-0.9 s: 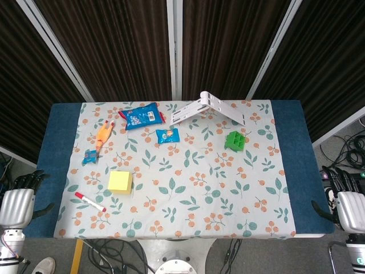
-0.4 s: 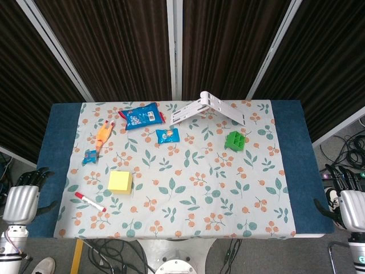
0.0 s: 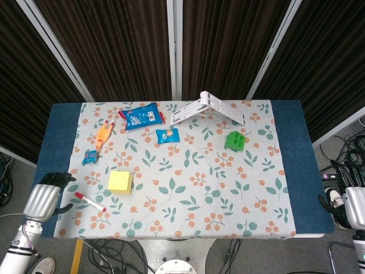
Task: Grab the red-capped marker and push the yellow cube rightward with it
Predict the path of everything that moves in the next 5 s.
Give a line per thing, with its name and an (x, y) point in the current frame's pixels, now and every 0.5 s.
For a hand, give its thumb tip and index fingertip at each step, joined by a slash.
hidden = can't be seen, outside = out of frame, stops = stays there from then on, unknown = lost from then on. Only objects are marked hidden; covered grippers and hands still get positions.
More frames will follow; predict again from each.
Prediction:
red-capped white marker: (91, 202) (91, 202) (91, 202) (91, 202) (91, 202) (91, 202) (90, 201) (88, 197) (84, 190) (86, 186) (102, 184)
left robot hand: (72, 204)/(76, 180) (82, 215)/(90, 195) (87, 209)/(94, 196) (88, 204)/(94, 196) (89, 204)/(94, 195) (89, 204)/(93, 195) (89, 203)/(91, 196) (85, 200)/(84, 193) (80, 194)/(79, 188) (82, 189)/(83, 183) (100, 187)/(99, 181)

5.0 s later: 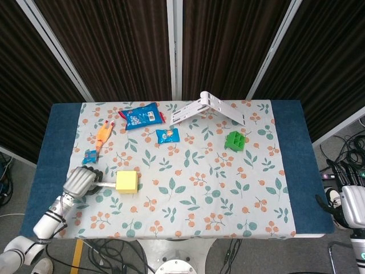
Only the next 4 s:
red-capped white marker: (102, 184) (120, 181) (136, 175) (126, 176) (145, 172) (161, 167) (174, 164) (141, 167) (126, 178)
yellow cube: (127, 182) (146, 178) (162, 173) (160, 174) (170, 171) (186, 167) (200, 166) stops
left robot hand: (100, 187)/(99, 181) (118, 183)/(119, 178) (133, 177)/(135, 171) (123, 178)/(124, 172) (143, 174)/(144, 168) (157, 169)/(159, 163) (171, 166)/(173, 159) (139, 170)/(140, 163) (121, 178)/(127, 167)
right robot hand: (317, 195)/(327, 160) (319, 196)/(331, 160) (321, 197)/(332, 162) (318, 195)/(329, 160) (322, 197)/(334, 162) (325, 198)/(337, 163) (328, 199)/(342, 163) (322, 196)/(333, 162) (322, 196)/(333, 162)

